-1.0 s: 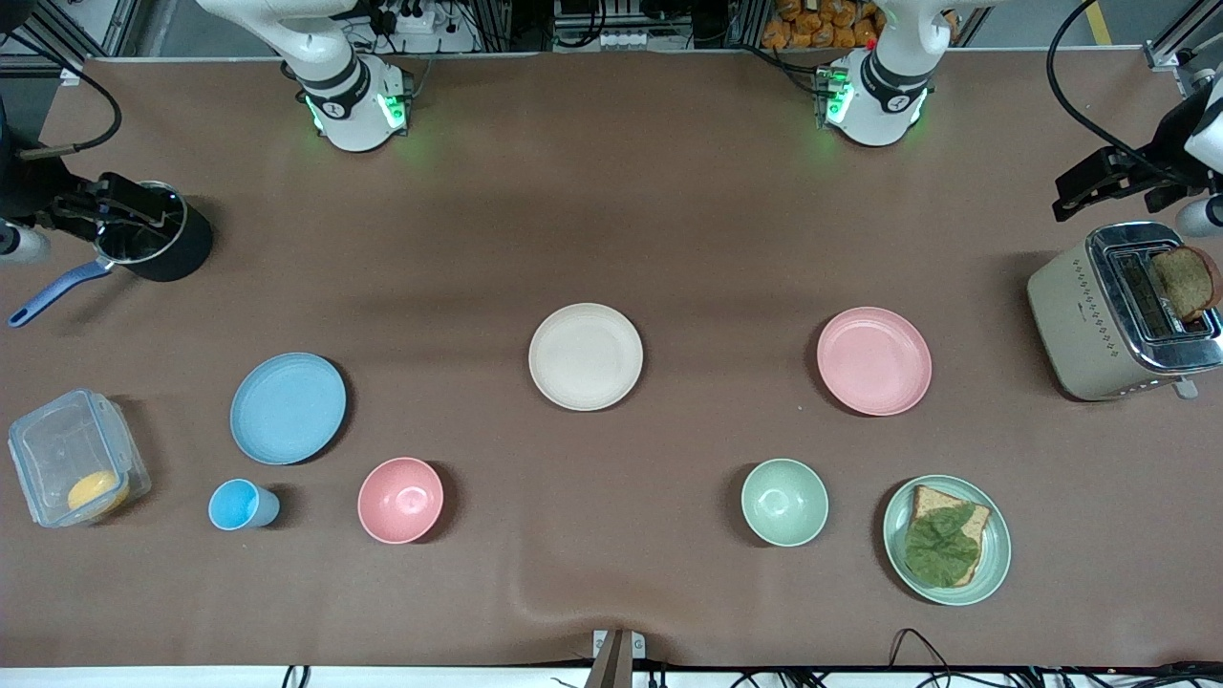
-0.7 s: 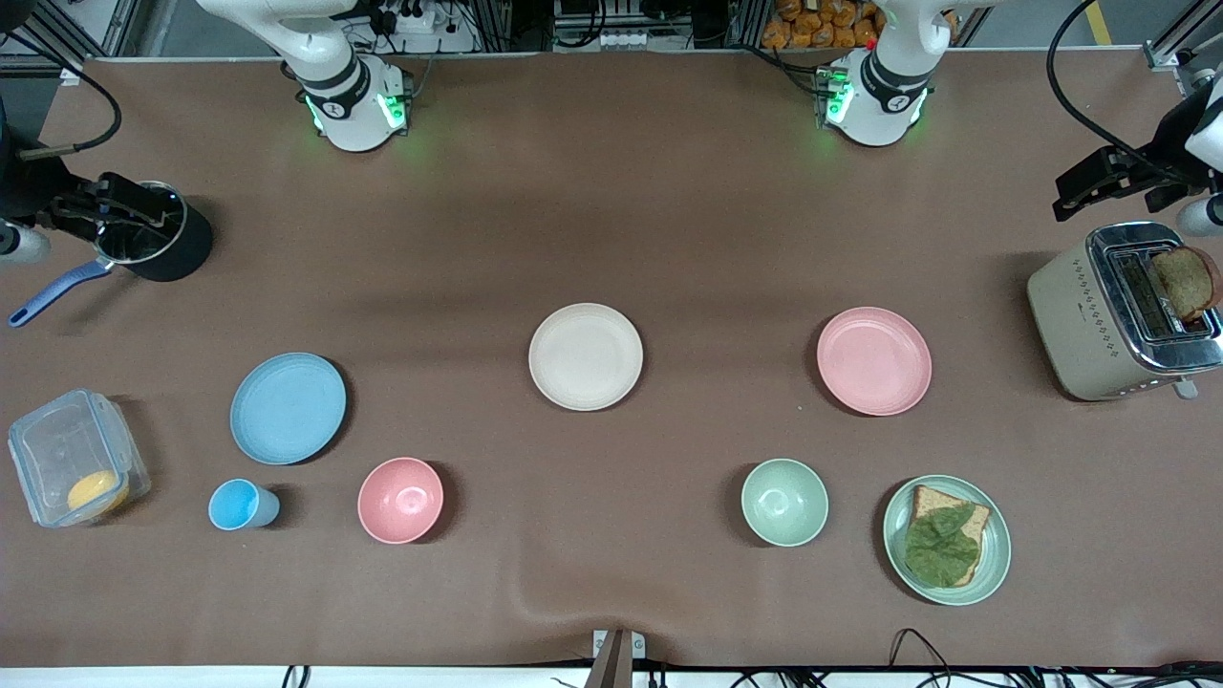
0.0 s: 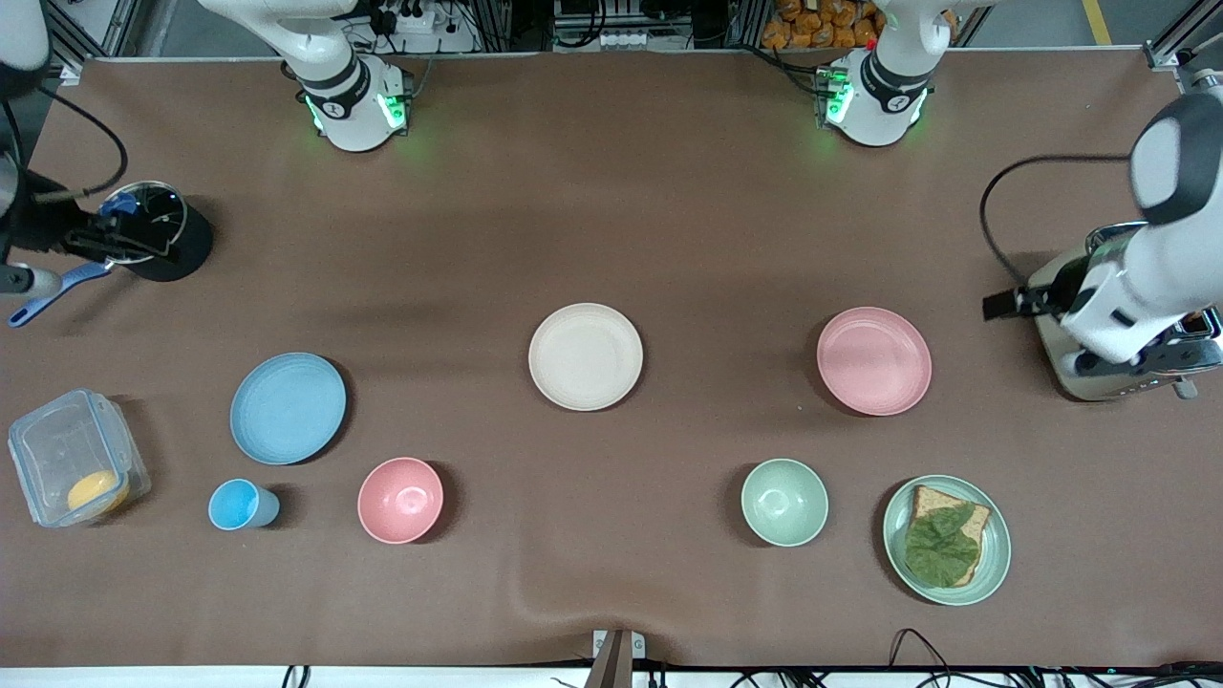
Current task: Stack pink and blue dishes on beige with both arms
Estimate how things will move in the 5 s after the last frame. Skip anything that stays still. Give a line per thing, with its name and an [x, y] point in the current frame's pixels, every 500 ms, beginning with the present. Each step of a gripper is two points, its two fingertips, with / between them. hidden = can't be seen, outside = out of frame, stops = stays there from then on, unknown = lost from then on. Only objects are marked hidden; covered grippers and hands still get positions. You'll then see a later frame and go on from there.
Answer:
pink plate: [873, 361] [873, 361] [873, 361] [876, 361] [876, 371] [818, 375] [708, 361] [626, 349] [598, 346] [590, 351] [585, 357]
blue plate: [289, 407] [289, 407] [289, 407] [289, 407] [289, 407] [295, 401] [301, 387] [297, 362] [318, 337] [338, 333] [357, 334]
robot's left gripper: [985, 320]/[1050, 312] [940, 353]/[992, 344] [923, 365]/[970, 357] [912, 370]/[946, 366] [923, 371]/[930, 370] [874, 369]/[877, 369] [755, 342]/[758, 341] [668, 324]/[670, 323] [644, 324]/[646, 324] [629, 336]/[632, 335] [614, 353]/[648, 343]
robot's right gripper: [110, 259]/[176, 259] [181, 311]/[235, 312] [230, 359]/[277, 359] [226, 372]/[273, 371] [228, 388]/[275, 385] [246, 394]/[262, 392] [249, 387]/[254, 386] [234, 364]/[237, 364] [265, 337]/[268, 337] [276, 336]/[278, 336] [304, 337]/[306, 336]

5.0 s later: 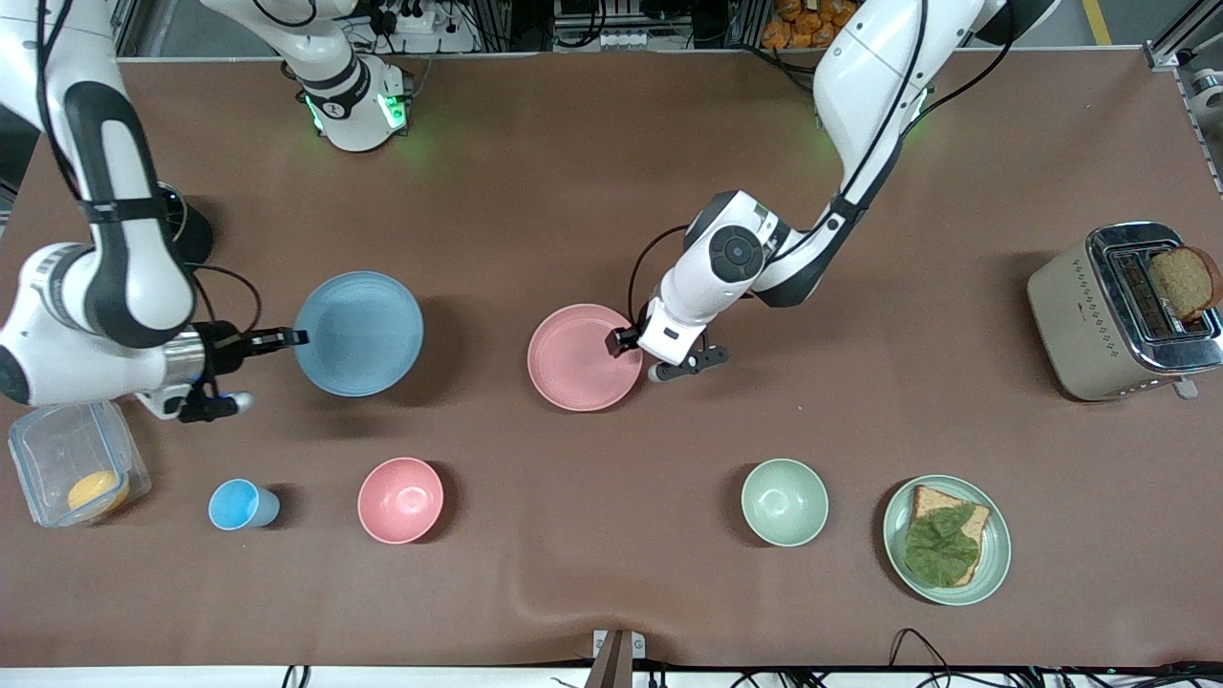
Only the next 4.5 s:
blue plate: [357, 334] [446, 347] [522, 354] [561, 354] [581, 355] stops
robot's left gripper: [614, 353]/[648, 343] [711, 375]/[763, 359] [853, 343]/[917, 330] [940, 281]/[1016, 272] [1006, 261]/[1083, 247] [1013, 250]/[1089, 235] [1010, 243]/[1088, 231] stops
robot's right gripper: [304, 337]/[306, 336] [394, 342]/[396, 342] [467, 349]/[470, 349] [508, 345]/[511, 345] [535, 346]/[538, 346] [531, 345]/[534, 345] [484, 343]/[513, 346] [330, 337]/[382, 335] [167, 312]/[233, 298] [88, 275]/[165, 264]

